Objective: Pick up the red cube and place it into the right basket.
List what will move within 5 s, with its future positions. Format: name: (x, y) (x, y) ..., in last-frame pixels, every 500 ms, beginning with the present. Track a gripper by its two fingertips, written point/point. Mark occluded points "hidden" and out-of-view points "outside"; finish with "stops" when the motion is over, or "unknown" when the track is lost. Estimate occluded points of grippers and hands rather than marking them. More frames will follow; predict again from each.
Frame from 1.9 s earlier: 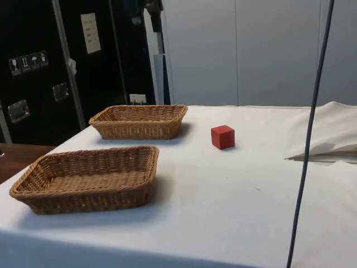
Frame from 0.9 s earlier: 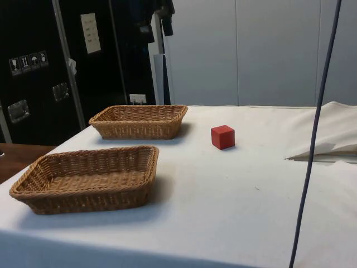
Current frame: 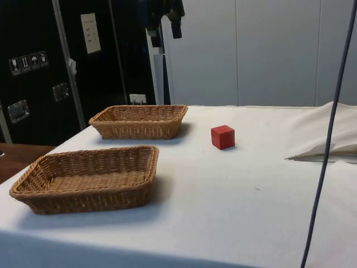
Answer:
black robot gripper: (156, 46)/(177, 37) (178, 67)/(196, 58) (191, 90)/(210, 80) (198, 106)/(217, 94) (200, 116)/(221, 104) (203, 128)/(225, 115) (204, 136)/(227, 123) (204, 130)/(228, 118) (205, 128)/(230, 116) (209, 134)/(236, 122) (214, 141)/(237, 132)

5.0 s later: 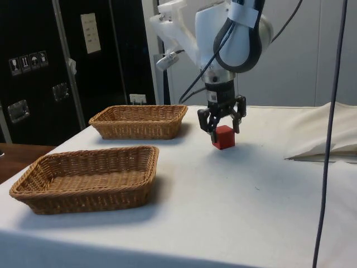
red cube: (223, 137) (220, 133) (216, 121) (210, 105) (201, 93) (190, 91) (177, 94) (164, 98) (153, 105) (145, 114) (144, 119)
black robot gripper: (214, 141)/(237, 132) (213, 137)/(231, 129) (209, 125)/(225, 118) (203, 109)/(219, 102) (195, 97)/(210, 90) (184, 95)/(198, 88) (172, 99)/(185, 91) (159, 102)/(172, 95) (148, 109)/(160, 102) (139, 117)/(153, 110) (136, 118)/(154, 110)

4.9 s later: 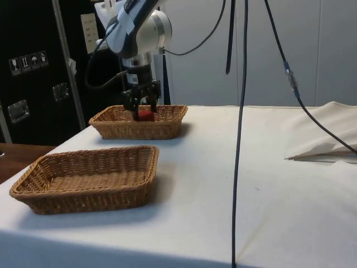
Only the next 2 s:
black robot gripper: (136, 119)/(154, 112) (135, 111)/(154, 103) (132, 103)/(153, 95) (126, 97)/(147, 89) (123, 93)/(144, 85)

